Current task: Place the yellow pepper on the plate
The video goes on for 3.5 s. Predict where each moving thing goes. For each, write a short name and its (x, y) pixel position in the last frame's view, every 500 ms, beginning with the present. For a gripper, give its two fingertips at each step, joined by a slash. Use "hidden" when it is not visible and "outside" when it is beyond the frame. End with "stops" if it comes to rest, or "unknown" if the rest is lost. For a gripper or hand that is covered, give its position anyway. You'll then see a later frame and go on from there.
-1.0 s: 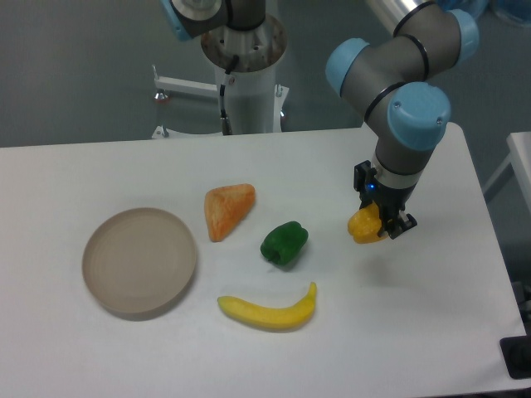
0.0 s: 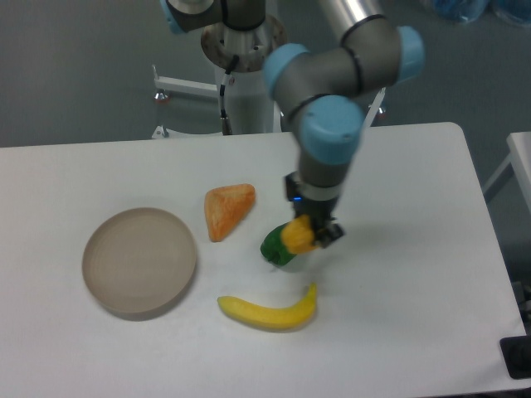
yellow pepper: (300, 235) (181, 243) (144, 258) (150, 261) stops
gripper: (319, 237)/(309, 223) (189, 244)/(180, 230) (150, 270)/(136, 245) (153, 274)/(132, 238) (244, 268)/(216, 234) (353, 233)/(324, 198) (389, 227)/(364, 190) (394, 228)/(370, 191)

